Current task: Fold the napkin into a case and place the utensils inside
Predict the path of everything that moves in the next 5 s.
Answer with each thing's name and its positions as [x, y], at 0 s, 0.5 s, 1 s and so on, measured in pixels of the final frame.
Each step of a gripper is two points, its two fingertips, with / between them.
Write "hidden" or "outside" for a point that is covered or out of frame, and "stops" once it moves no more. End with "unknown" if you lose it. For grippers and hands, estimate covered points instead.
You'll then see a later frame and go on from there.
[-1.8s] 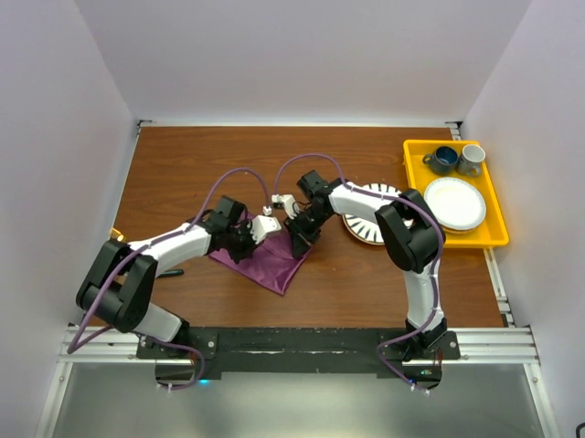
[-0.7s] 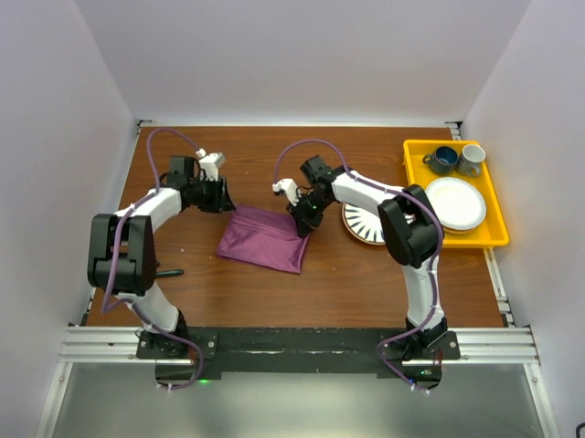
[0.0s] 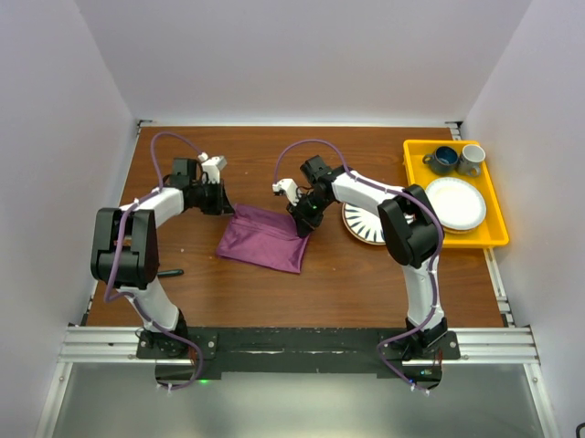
robot's left gripper: [234, 211]/[234, 211] [230, 217]/[230, 217] [230, 213]/[235, 213] [235, 214]/[239, 214] [236, 215]/[236, 215] [233, 219]/[233, 219] [233, 234]/[233, 234] [228, 232]/[228, 232] [229, 213]/[232, 213] [249, 215]/[250, 215] [248, 225]/[248, 225]
robot's right gripper: [300, 235]/[300, 235] [300, 235]/[300, 235] [300, 235]/[300, 235] [300, 235]/[300, 235] [300, 235]/[300, 235] [302, 238]/[302, 238] [304, 242]/[305, 242] [300, 228]/[300, 228] [300, 227]/[300, 227] stops

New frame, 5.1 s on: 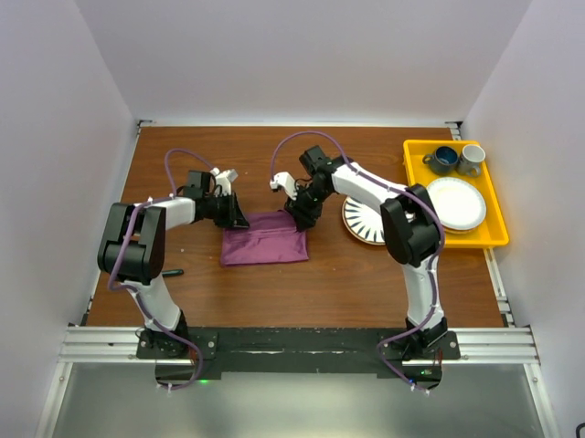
robot's left gripper: [248, 225]/[248, 225] [247, 225]/[247, 225] [247, 225]/[247, 225] [247, 226]/[247, 226] [246, 226]/[247, 226] [249, 208]/[257, 210] [266, 220]/[268, 219] stops
robot's right gripper: [299, 230]/[301, 221] [289, 204]/[294, 199] [294, 216]/[300, 213] [297, 220]/[297, 220] [302, 233]/[302, 233] [299, 224]/[299, 224] [299, 222]/[299, 222] [298, 206]/[303, 204] [272, 198]/[279, 198] [281, 226]/[285, 227] [285, 227]/[285, 227]

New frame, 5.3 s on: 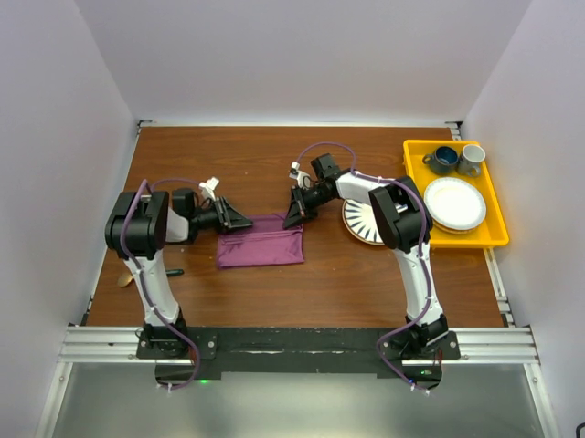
purple cloth napkin: [261, 241] [261, 241] [262, 241] [263, 241] [264, 241] [268, 245] [271, 249] [272, 249] stops
robot's left gripper: [250, 224]/[252, 222] [229, 222]/[230, 220] [283, 206]/[283, 206] [286, 214]/[286, 214] [286, 214]/[286, 214] [284, 214]/[285, 214] [253, 218]/[255, 218] [273, 229]/[277, 240] [285, 262]/[285, 273] [284, 266]/[284, 266] [281, 250]/[281, 250]
robot's right gripper: [286, 228]/[286, 228] [286, 228]/[286, 228] [287, 228]/[287, 228] [288, 228]/[288, 228] [280, 212]/[283, 213] [292, 229]/[294, 230] [293, 229]/[294, 230] [297, 231]/[297, 231] stops

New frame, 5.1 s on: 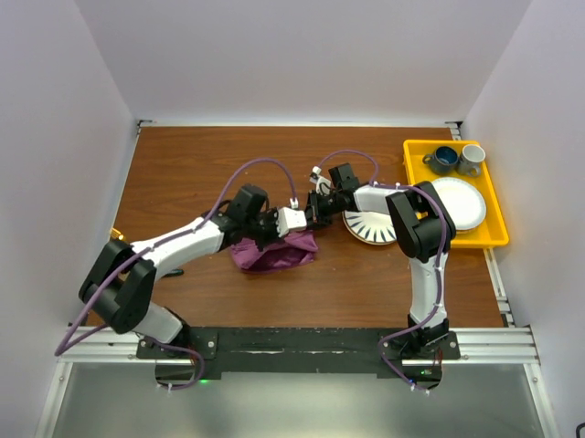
purple cloth napkin: [273, 245] [273, 245] [273, 246] [273, 246] [270, 238] stops
robot's left gripper: [282, 240]/[282, 240] [284, 261]/[284, 272] [281, 267]/[281, 270] [277, 263]/[277, 263] [276, 238]/[276, 238] [269, 236]/[269, 236] [271, 224]/[271, 224] [267, 228]/[267, 228] stops
robot's right gripper: [298, 230]/[299, 230] [298, 230]/[298, 230] [298, 230]/[298, 230] [297, 231]/[297, 231] [297, 231]/[297, 231] [296, 231]/[296, 231] [296, 231]/[296, 231] [295, 230]/[296, 230] [290, 214]/[301, 213] [288, 222]/[298, 211] [286, 231]/[289, 219]

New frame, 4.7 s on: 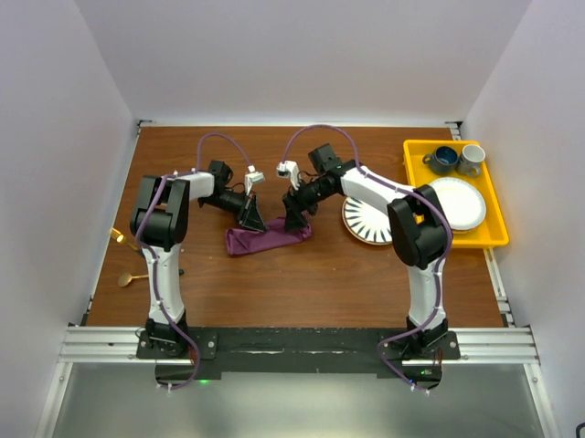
purple cloth napkin: [268, 235] [268, 235] [267, 235] [267, 237] [271, 250] [271, 252] [271, 254] [280, 259] [284, 262] stops
robot's left gripper: [267, 230]/[267, 230] [267, 230]/[267, 230] [264, 224]/[266, 227] [247, 201]/[251, 209] [275, 223]/[277, 235] [276, 232]/[276, 245] [287, 236]/[289, 248] [288, 242]/[291, 252] [296, 246]/[300, 255] [305, 248]/[305, 248] [301, 251]/[301, 251]
robot's right gripper: [285, 230]/[291, 215] [288, 229]/[289, 224] [289, 229]/[289, 229] [290, 236]/[290, 236] [293, 246]/[293, 245] [292, 246]/[292, 246] [291, 249]/[292, 248] [303, 253]/[303, 252] [305, 255]/[305, 255] [306, 254]/[306, 253] [304, 251]/[305, 246]

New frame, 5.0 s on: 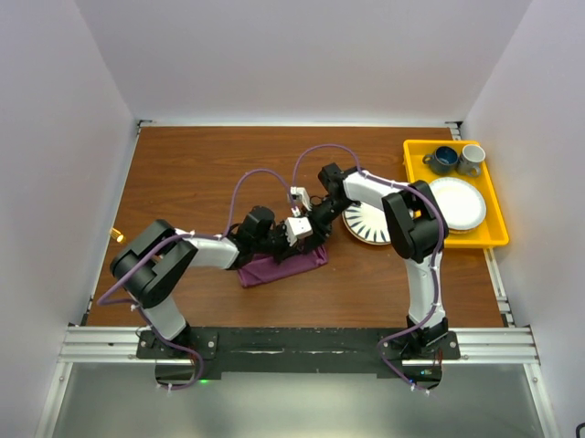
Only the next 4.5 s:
robot's left gripper: [301, 251]/[301, 251] [300, 249]/[300, 249] [298, 243]/[302, 252] [303, 245]/[303, 245] [300, 251]/[300, 251] [296, 257]/[296, 257] stops
robot's right gripper: [304, 252]/[305, 247] [306, 252]/[307, 249] [306, 250]/[306, 250] [306, 251]/[306, 250] [304, 253]/[306, 247] [303, 253]/[306, 248] [301, 243]/[303, 241] [301, 240]/[302, 238] stops

